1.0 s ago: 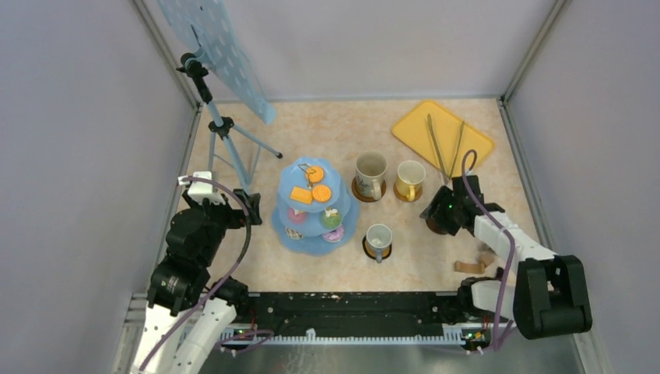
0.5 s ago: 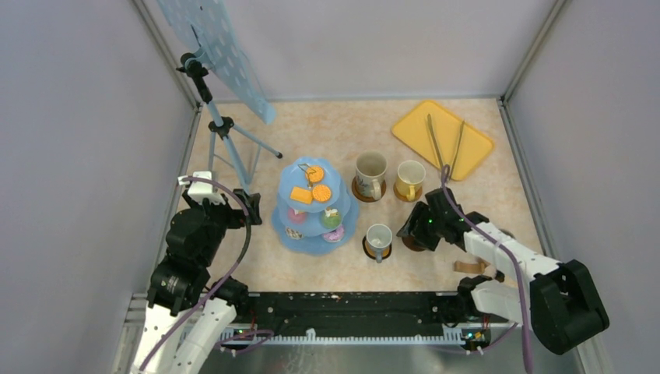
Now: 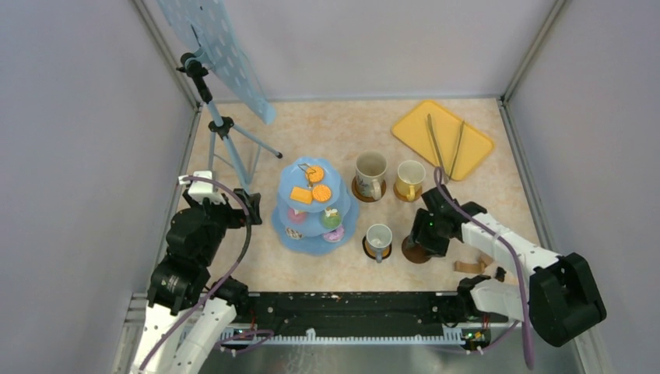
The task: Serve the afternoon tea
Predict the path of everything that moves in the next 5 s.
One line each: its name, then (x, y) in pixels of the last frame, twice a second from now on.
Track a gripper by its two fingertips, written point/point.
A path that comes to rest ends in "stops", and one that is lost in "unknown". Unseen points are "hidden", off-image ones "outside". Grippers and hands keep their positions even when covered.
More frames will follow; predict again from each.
small olive-grey cup: (499, 242) (499, 242) (499, 242) (499, 242) (499, 242) (499, 242) (499, 242) (494, 235) (473, 223) (426, 234) (422, 236)
robot's right gripper: (408, 246)/(424, 253) (416, 208)/(434, 210) (418, 268)/(436, 272) (418, 255)/(436, 259) (437, 218)/(458, 231) (492, 201)/(508, 230) (500, 212)/(508, 239) (495, 228)/(497, 234) (464, 212)/(465, 213) (413, 229)/(415, 229) (411, 234)/(412, 234)

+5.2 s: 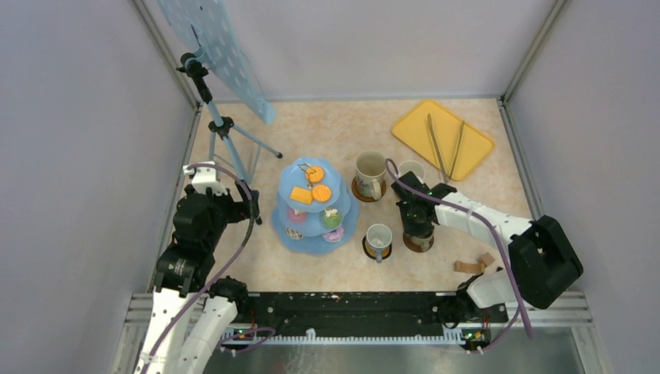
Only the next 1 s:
robot's left gripper: (225, 194)/(256, 191) (220, 194)/(252, 190) (227, 160)/(259, 166)
robot's right gripper: (410, 234)/(412, 234) (407, 226)/(429, 224) (440, 166)/(473, 166)

